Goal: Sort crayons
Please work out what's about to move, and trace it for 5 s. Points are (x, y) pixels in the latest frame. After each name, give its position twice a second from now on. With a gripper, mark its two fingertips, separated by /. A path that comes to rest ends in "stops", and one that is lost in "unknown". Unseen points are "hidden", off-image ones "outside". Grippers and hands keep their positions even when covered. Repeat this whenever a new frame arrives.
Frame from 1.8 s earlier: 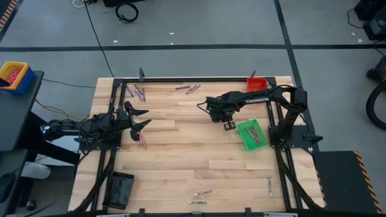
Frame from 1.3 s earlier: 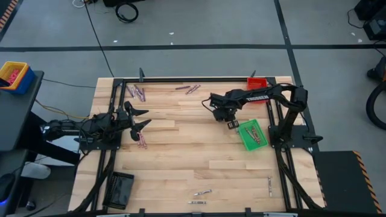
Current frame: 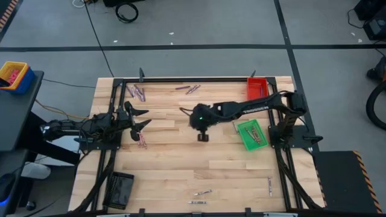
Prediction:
gray crayon: (235, 127) (235, 127) (235, 127) (235, 127) (235, 127) (235, 127) (224, 131) (224, 142) hidden hidden hidden
robot's right gripper: (192, 129)/(192, 127) (192, 142)/(192, 141) (194, 142)/(195, 138) (228, 124)/(232, 121) (232, 124)/(236, 122) (232, 125)/(234, 124) (221, 122)/(221, 122) (211, 131)/(212, 131) (227, 152)/(227, 148) (230, 160)/(230, 155) (228, 159)/(228, 157)

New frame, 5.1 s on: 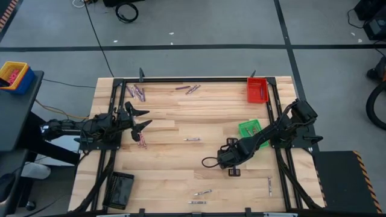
robot's left gripper: (150, 112)/(152, 121) (150, 112)/(152, 121) (150, 112)/(152, 121) (150, 112)/(152, 121) (150, 112)/(152, 121) (150, 112)/(152, 121) (149, 112)/(152, 120) (140, 101)/(141, 109) (130, 94)/(132, 102) stops
robot's right gripper: (228, 159)/(228, 157) (209, 149)/(209, 148) (196, 147)/(196, 147) (196, 150)/(196, 146) (208, 147)/(208, 142) (215, 162)/(215, 157) (219, 173)/(218, 167) (257, 175)/(260, 171) (264, 181)/(269, 178) (268, 185)/(273, 182) (269, 184)/(275, 182)

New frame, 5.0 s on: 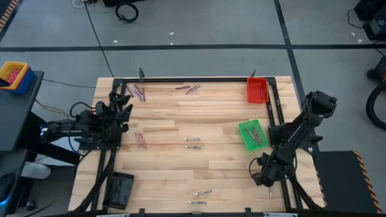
gray crayon: (270, 186) (270, 186) (270, 186) (260, 186) (250, 186) (242, 186) hidden hidden hidden hidden hidden
robot's right gripper: (269, 184)/(275, 182) (268, 183)/(273, 181) (268, 181)/(273, 180) (267, 179)/(267, 179) (251, 174)/(251, 174) (224, 170)/(224, 170) (219, 186)/(219, 186) (232, 190)/(225, 187) (233, 189)/(227, 186) (224, 181)/(223, 181) (213, 168)/(212, 167)

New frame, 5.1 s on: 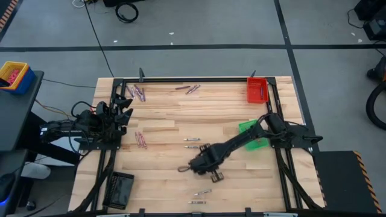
robot's left gripper: (132, 99)/(132, 109) (138, 101)/(138, 111) (160, 110)/(162, 118) (180, 125)/(180, 133) (198, 135)/(198, 142) (197, 134)/(198, 140) (196, 138)/(196, 141) (188, 136)/(188, 137) (147, 152)/(148, 153) (124, 181)/(125, 181) (124, 180)/(125, 180)
robot's right gripper: (208, 164)/(208, 162) (190, 156)/(190, 154) (188, 152)/(189, 146) (207, 149)/(209, 143) (212, 147)/(213, 141) (212, 151)/(213, 145) (212, 151)/(213, 145) (212, 151)/(213, 145) (212, 151)/(213, 145) (211, 148)/(212, 142) (209, 144)/(210, 137)

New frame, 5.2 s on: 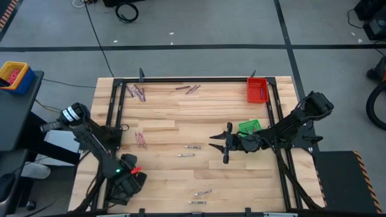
robot's left gripper: (129, 175)/(130, 175) (127, 171)/(128, 171) (124, 171)/(128, 173) (142, 159)/(148, 162) (185, 139)/(186, 146) (191, 148)/(192, 154) (190, 153)/(191, 158) (188, 153)/(188, 156) (187, 154)/(187, 154) (164, 158)/(165, 159) (127, 175)/(128, 175)

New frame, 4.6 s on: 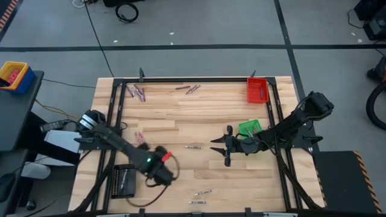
robot's left gripper: (154, 162)/(154, 163) (123, 177)/(125, 177) (126, 176)/(127, 176) (123, 174)/(127, 175) (154, 153)/(159, 158) (198, 141)/(199, 147) (199, 146)/(199, 151) (196, 148)/(196, 150) (171, 148)/(172, 149) (125, 169)/(126, 169) (127, 172)/(128, 172)

